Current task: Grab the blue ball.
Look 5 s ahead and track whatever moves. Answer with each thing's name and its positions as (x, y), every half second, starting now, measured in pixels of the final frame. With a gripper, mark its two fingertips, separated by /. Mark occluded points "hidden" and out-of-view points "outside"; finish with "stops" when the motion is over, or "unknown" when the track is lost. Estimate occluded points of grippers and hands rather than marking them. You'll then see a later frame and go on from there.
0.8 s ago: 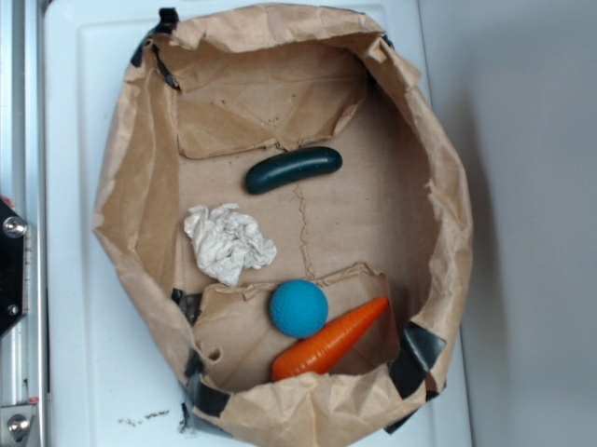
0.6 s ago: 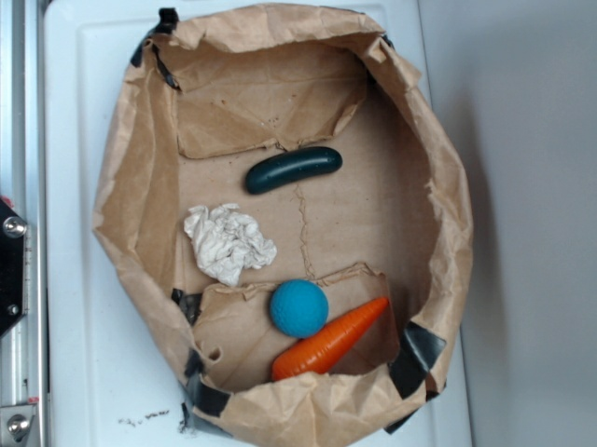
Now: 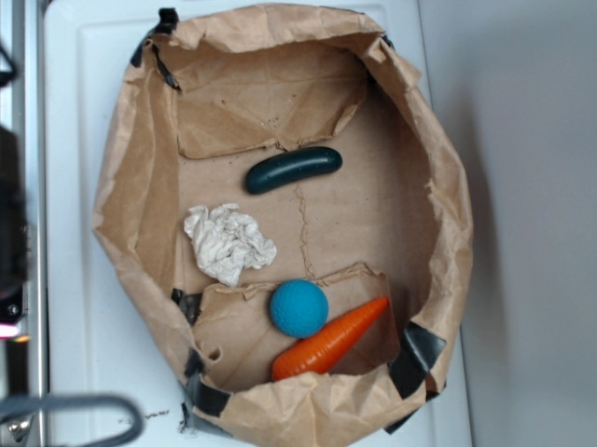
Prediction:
orange toy carrot: (326, 343) (326, 343) (326, 343) (326, 343) (326, 343) hidden hidden (341, 352) (346, 344) stops
black robot gripper: outside (160, 142)/(127, 290) (212, 152)/(180, 295) (265, 162)/(232, 300) (301, 191)/(269, 318) (313, 251)/(282, 356) (324, 262)/(288, 359) (328, 263)/(289, 353) (312, 276)/(286, 342) (323, 269)/(301, 325) (343, 223)/(323, 291)

